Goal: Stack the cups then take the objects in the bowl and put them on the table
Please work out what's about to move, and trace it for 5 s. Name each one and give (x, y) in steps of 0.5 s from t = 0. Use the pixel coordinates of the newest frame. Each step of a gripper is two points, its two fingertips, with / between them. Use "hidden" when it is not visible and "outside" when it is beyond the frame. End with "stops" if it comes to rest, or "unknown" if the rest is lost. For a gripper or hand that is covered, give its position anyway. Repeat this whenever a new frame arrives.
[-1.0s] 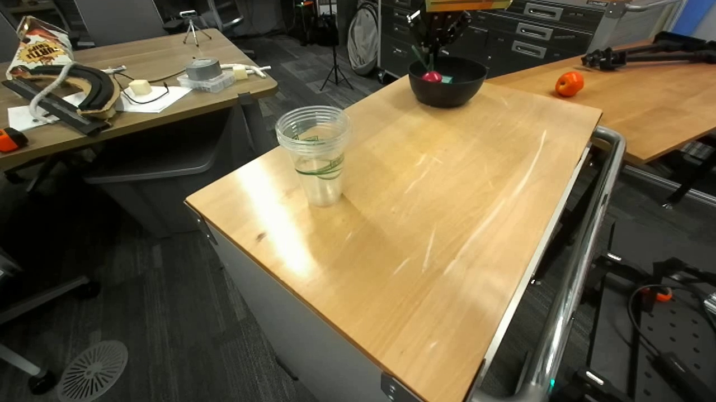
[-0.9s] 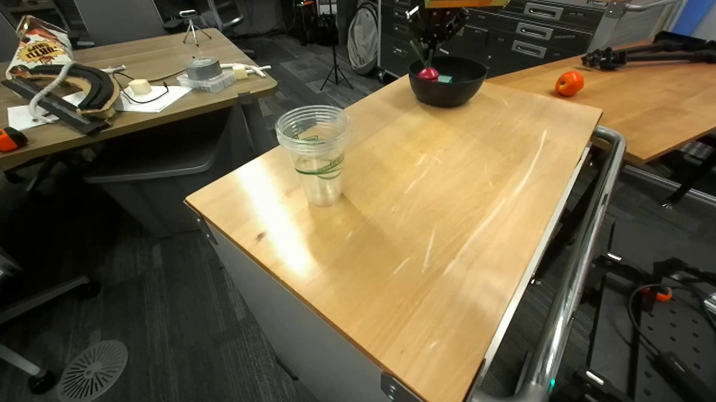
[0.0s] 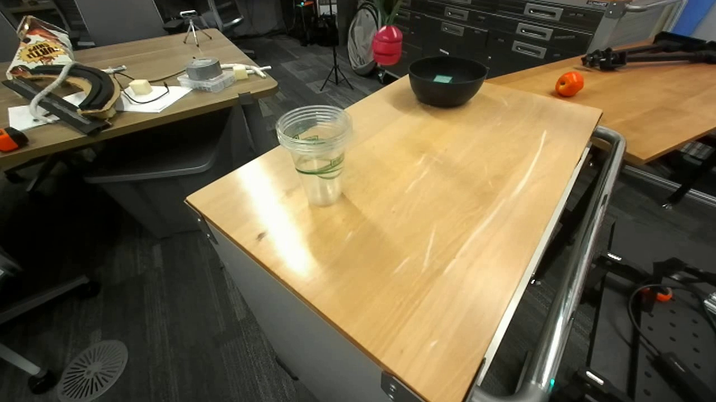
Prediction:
red toy radish with green leaves: (387, 36) (378, 103) (377, 111) stops
gripper: (389, 14)/(387, 14) (379, 88)/(377, 88) (394, 60)/(371, 62) (452, 18)/(406, 24) (473, 27)/(427, 40) (491, 5)/(452, 24) (501, 15)/(468, 35) (516, 6)/(491, 19) (512, 9)/(488, 23) (493, 26)/(464, 37) (475, 51)/(439, 56)

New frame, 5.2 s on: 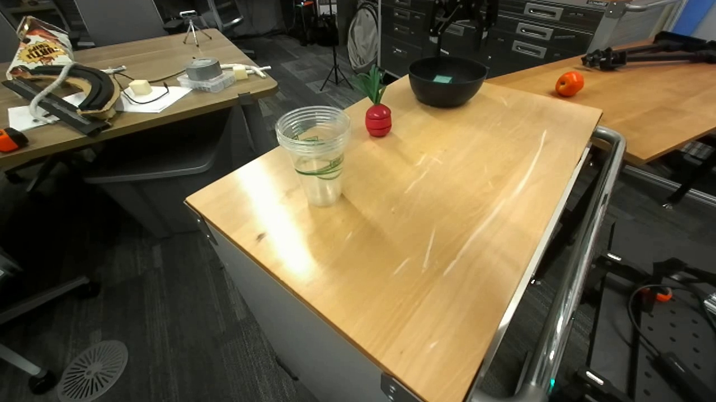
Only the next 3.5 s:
green block: (442, 84) (442, 84) (443, 83) (444, 82) (450, 67) (456, 65) (459, 131) (453, 141)
gripper: (475, 53)/(439, 58) (461, 58)/(426, 60) (459, 83)/(426, 85) (450, 91)/(432, 92) (462, 75)/(444, 80) (463, 67)/(446, 76) (464, 134)/(451, 146) (499, 133)/(477, 156)

